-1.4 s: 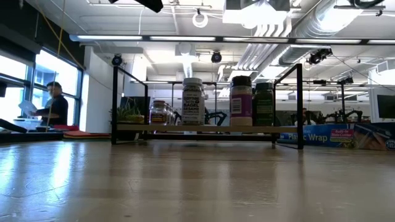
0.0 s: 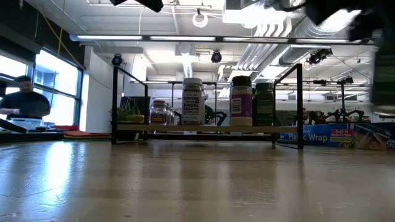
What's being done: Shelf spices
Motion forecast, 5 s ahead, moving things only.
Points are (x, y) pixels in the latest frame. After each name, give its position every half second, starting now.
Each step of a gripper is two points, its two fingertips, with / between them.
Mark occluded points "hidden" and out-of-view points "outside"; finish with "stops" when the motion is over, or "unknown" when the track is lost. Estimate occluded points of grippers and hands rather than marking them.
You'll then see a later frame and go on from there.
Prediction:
dark green spice bottle: (390, 75) (348, 85) (305, 95) (271, 102) (270, 102) stops
robot's left gripper: (161, 10)/(162, 8) (159, 10)/(160, 7) (160, 10)/(161, 8) (160, 10)/(161, 8) (160, 10)/(162, 8) (161, 10)/(162, 8) (161, 10)/(162, 8) (161, 9)/(162, 7) (161, 9)/(162, 7) (161, 7)/(162, 5) outside
robot's right gripper: outside (288, 70)/(281, 74) (281, 85)/(273, 86) (278, 85)/(270, 84) (267, 55)/(262, 58) (268, 71)/(271, 72) (269, 78)/(271, 79) (269, 82)/(269, 84) (269, 81)/(267, 82) (269, 46)/(269, 48) outside

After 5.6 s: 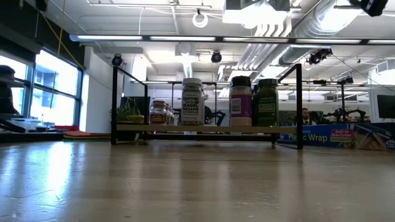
robot's left gripper: outside (108, 21)/(108, 21) (109, 36)/(109, 36) (104, 41)/(103, 41) (103, 54)/(102, 54) stops
robot's right gripper: outside outside outside outside outside outside outside (318, 19)/(314, 24) (311, 41)/(308, 45) (311, 51)/(308, 55) (311, 53)/(308, 57)

